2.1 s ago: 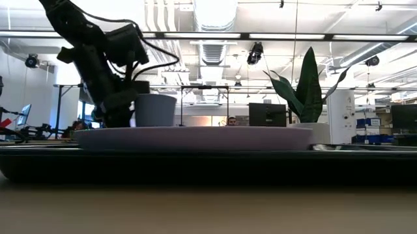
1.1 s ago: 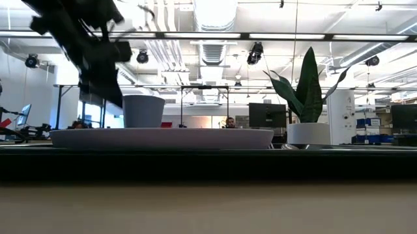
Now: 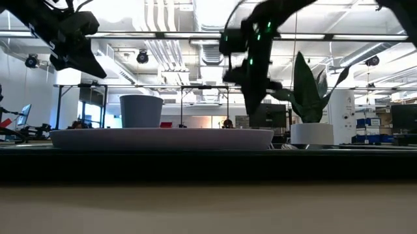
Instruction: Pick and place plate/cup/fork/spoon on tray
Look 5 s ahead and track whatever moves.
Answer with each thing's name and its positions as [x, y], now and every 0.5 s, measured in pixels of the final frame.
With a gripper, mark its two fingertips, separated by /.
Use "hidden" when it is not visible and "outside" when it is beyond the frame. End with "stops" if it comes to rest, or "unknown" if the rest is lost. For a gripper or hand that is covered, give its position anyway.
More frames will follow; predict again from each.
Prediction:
robot's left gripper: [105, 74]/[105, 74] [104, 80]/[104, 80] [104, 81]/[104, 80] [105, 82]/[105, 82] [105, 80]/[105, 80] [105, 77]/[105, 77] [99, 71]/[99, 71] [88, 12]/[88, 12] outside outside [87, 24]/[87, 24]
robot's right gripper: [249, 106]/[249, 106] [251, 132]/[251, 132] [262, 144]/[262, 144] [260, 139]/[260, 139] [235, 101]/[235, 101] [242, 11]/[242, 11] outside outside outside outside [354, 2]/[354, 2]

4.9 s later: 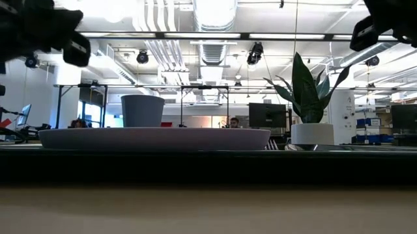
robot's left gripper: [80, 16]/[80, 16] [107, 49]/[107, 49] [109, 53]/[109, 53] [103, 52]/[103, 52] stops
robot's right gripper: outside [332, 40]/[332, 40] [334, 62]/[334, 62] [358, 58]/[358, 58] [357, 65]/[357, 65] [356, 62]/[356, 62] stops

